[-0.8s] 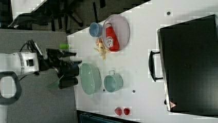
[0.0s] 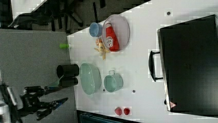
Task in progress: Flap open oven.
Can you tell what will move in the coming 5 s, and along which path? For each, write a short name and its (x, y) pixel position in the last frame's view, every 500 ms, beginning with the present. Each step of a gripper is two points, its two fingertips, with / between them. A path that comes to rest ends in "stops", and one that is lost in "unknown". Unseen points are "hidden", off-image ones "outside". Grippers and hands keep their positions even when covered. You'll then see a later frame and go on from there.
oven door with black handle: (159, 66) (159, 66) (159, 66) (159, 66) (159, 66) (159, 66) (158, 66) (157, 66) (156, 65) (155, 65) (154, 64)
robot gripper: (68, 99)/(65, 87) (85, 91)/(82, 86) (102, 84)/(99, 84) (129, 76)/(125, 78) (153, 70)/(148, 72) (161, 67)/(156, 69) (160, 66)/(155, 67) (158, 65)/(154, 66) (155, 65)/(151, 66) (151, 66)/(148, 66) (148, 67)/(144, 67)

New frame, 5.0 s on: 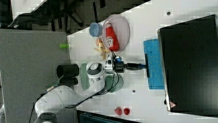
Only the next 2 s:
robot gripper: (147, 67)/(144, 67) (138, 62)/(134, 63) (121, 57)/(118, 58) (105, 58)/(103, 58) (94, 66)/(92, 63)

